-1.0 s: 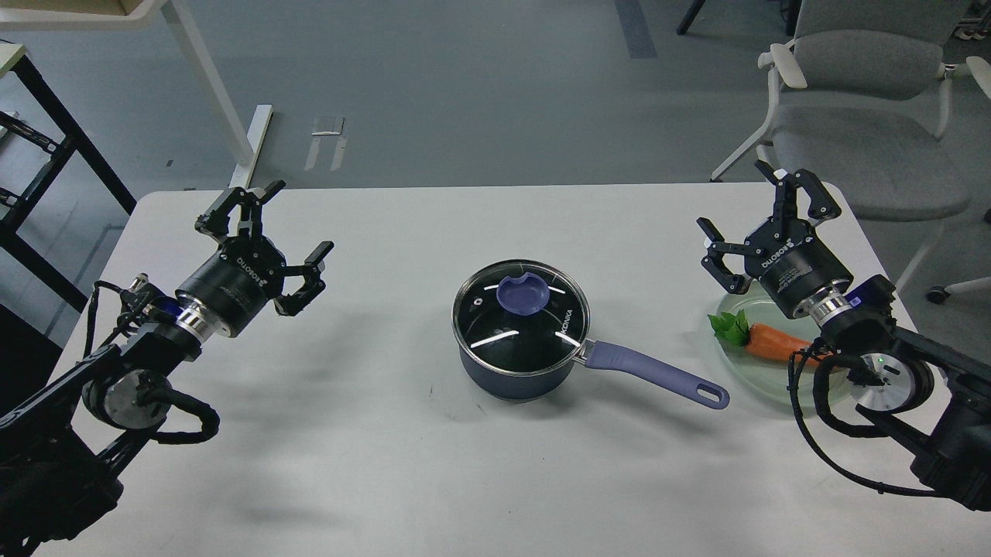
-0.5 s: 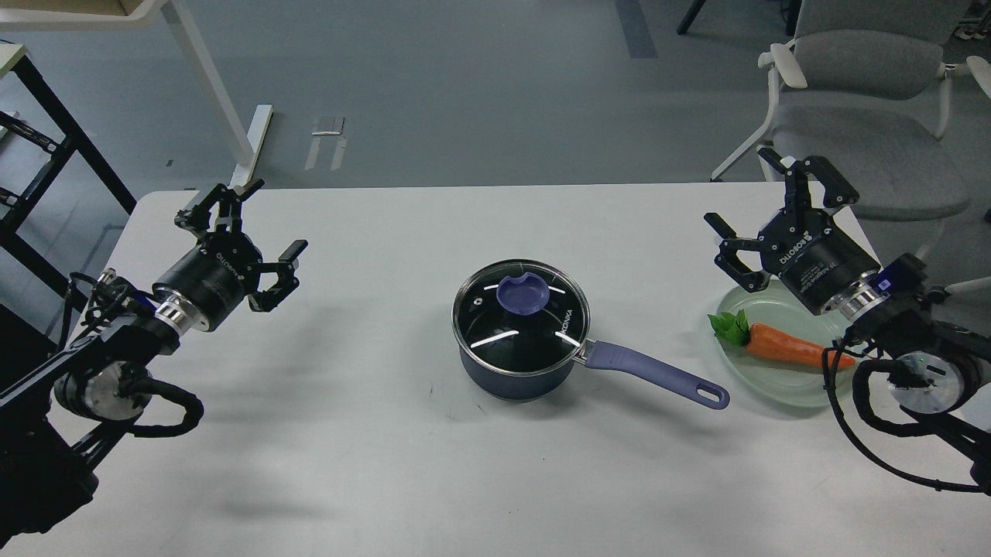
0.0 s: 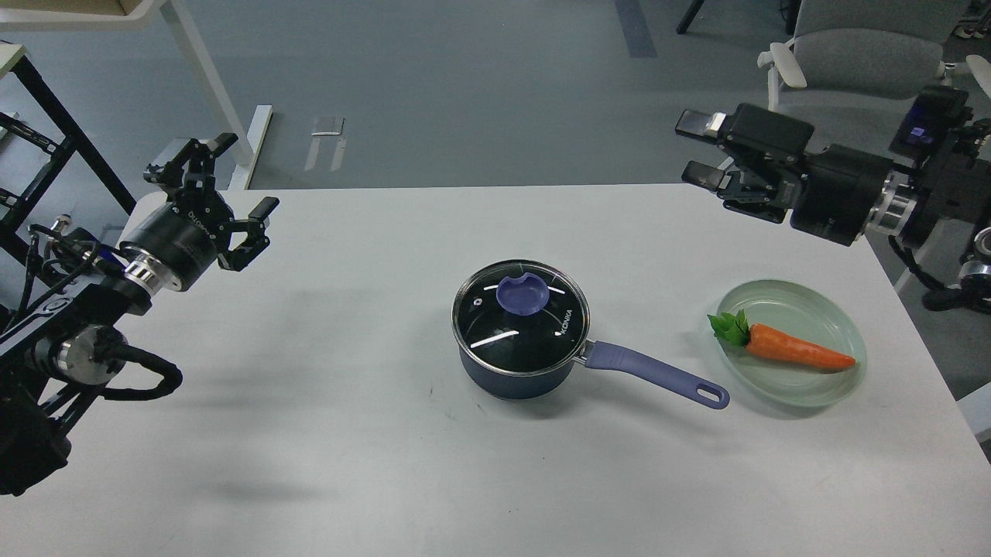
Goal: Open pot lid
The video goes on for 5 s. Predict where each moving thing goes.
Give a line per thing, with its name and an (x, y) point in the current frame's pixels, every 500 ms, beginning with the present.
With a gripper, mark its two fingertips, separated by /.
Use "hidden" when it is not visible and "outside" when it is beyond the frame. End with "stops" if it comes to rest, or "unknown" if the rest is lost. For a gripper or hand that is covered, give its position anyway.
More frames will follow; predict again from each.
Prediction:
glass lid with purple knob: (522, 316) (522, 316) (522, 316) (522, 316) (522, 315) (523, 314) (523, 313) (522, 312) (522, 311) (503, 287) (468, 248)
robot's left gripper: (225, 132)/(266, 191) (232, 102)/(276, 163) (241, 91)/(285, 154) (249, 89)/(293, 152) (263, 100)/(303, 163) (345, 66)/(349, 117) (546, 270)/(514, 217) (551, 317)/(529, 256) (538, 320)/(515, 270) (541, 301)/(531, 282) (475, 231)/(464, 211)
robot's right gripper: (670, 134)/(679, 175) (646, 338)/(674, 291) (649, 390)/(668, 343) (655, 400)/(668, 367) (654, 389)/(661, 371) (656, 386)/(661, 371) (656, 385)/(662, 370) stops

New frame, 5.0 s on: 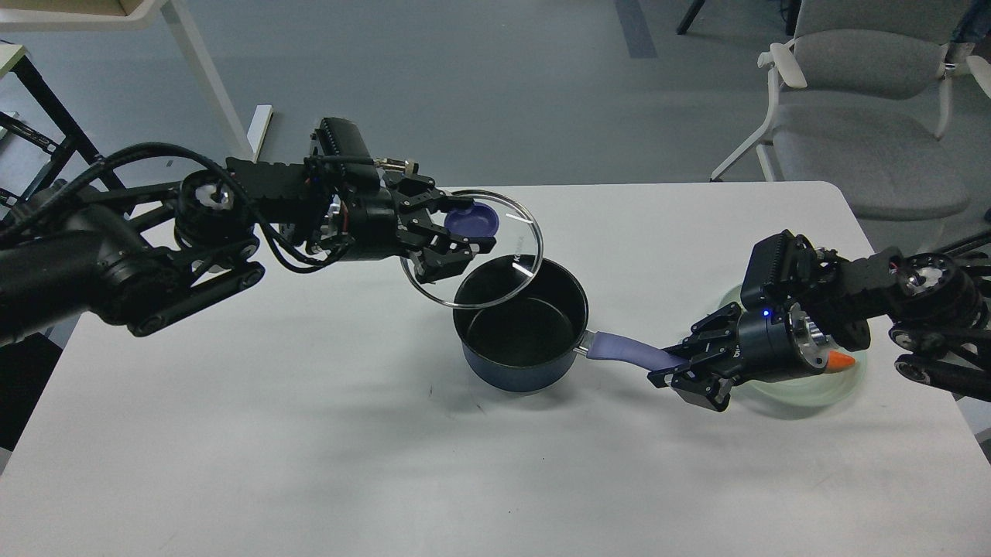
glass lid with purple knob: (472, 248) (329, 269) (299, 329) (285, 355) (287, 362) stops
robot's left gripper: (480, 233)/(469, 213) (341, 253)/(327, 235) (305, 321)/(289, 302) (290, 353)/(268, 326) (299, 367)/(265, 326) (308, 285)/(265, 264) (258, 58)/(272, 121) (260, 47)/(276, 110) (268, 48)/(296, 115) (307, 142)/(344, 201) unknown
robot's right gripper: (654, 379)/(660, 363) (653, 380)/(660, 363) (653, 379)/(659, 362) (652, 380)/(659, 362) (652, 379)/(658, 361) (651, 379)/(658, 361) (654, 394)/(672, 345) (650, 299)/(682, 262) (701, 108)/(701, 164) (732, 160)/(692, 219) unknown

